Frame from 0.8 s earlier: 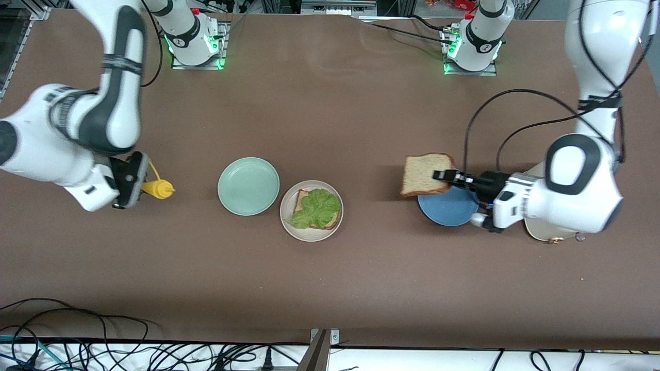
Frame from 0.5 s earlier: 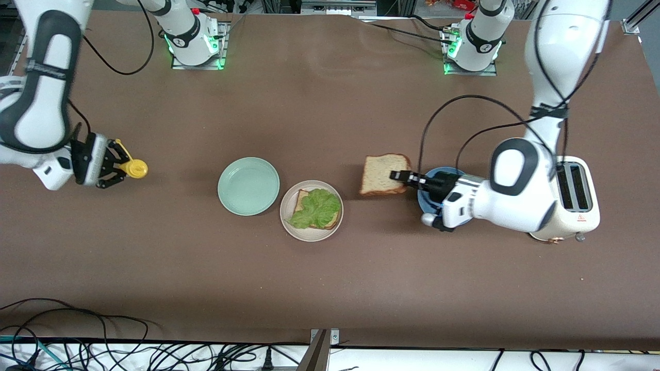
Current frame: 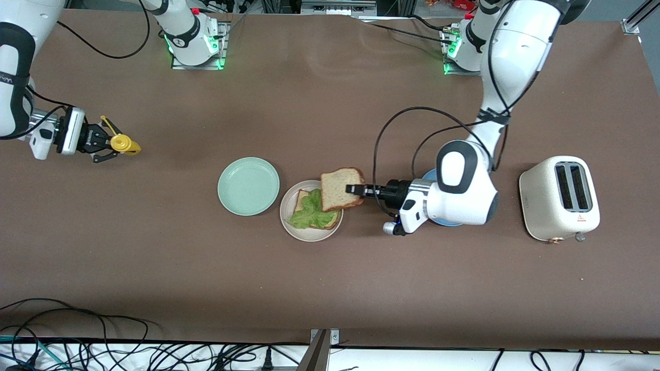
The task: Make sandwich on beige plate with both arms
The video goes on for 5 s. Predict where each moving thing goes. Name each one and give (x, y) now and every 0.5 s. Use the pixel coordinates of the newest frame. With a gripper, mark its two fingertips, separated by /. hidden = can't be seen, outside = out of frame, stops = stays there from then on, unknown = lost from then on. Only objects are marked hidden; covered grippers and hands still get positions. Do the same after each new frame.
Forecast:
top bread slice: (342, 189) (318, 201) (314, 205) (311, 209) (312, 212) stops
yellow mustard bottle: (124, 143) (140, 142) (145, 144) (149, 145) stops
robot's left gripper: (345, 188)/(347, 188) (323, 199)/(324, 199) (311, 203)/(312, 203) (313, 208)/(319, 209) (328, 218)/(345, 221) (355, 229)/(376, 232) (421, 222)/(447, 225) (480, 202)/(511, 204) (515, 178)/(550, 180) (535, 151)/(573, 152) (538, 139)/(576, 139)
robot's right gripper: (135, 150)/(136, 147) (151, 150)/(152, 146) (162, 154)/(162, 151) (161, 157)/(164, 148) (143, 164)/(151, 139) (111, 162)/(117, 136) (71, 174)/(77, 145) (54, 176)/(62, 148) (62, 182)/(75, 158) (50, 170)/(80, 154) (15, 162)/(57, 157)

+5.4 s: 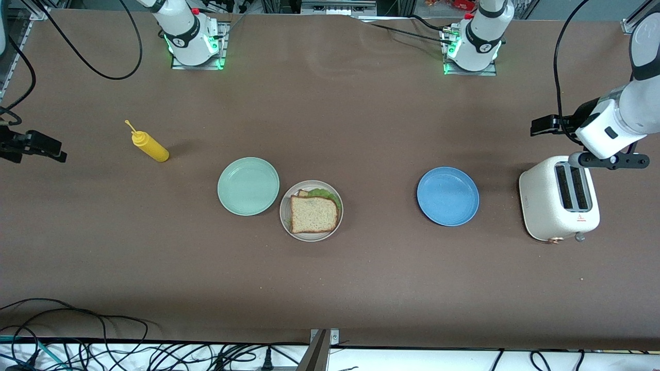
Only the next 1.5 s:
robot's left gripper: (533, 131)/(571, 133) (536, 136)/(573, 137) (542, 147)/(581, 148) (541, 150)/(581, 153)
robot's right gripper: (21, 160)/(63, 159) (35, 166)/(74, 165) (34, 163)/(72, 163) (14, 160)/(56, 160)

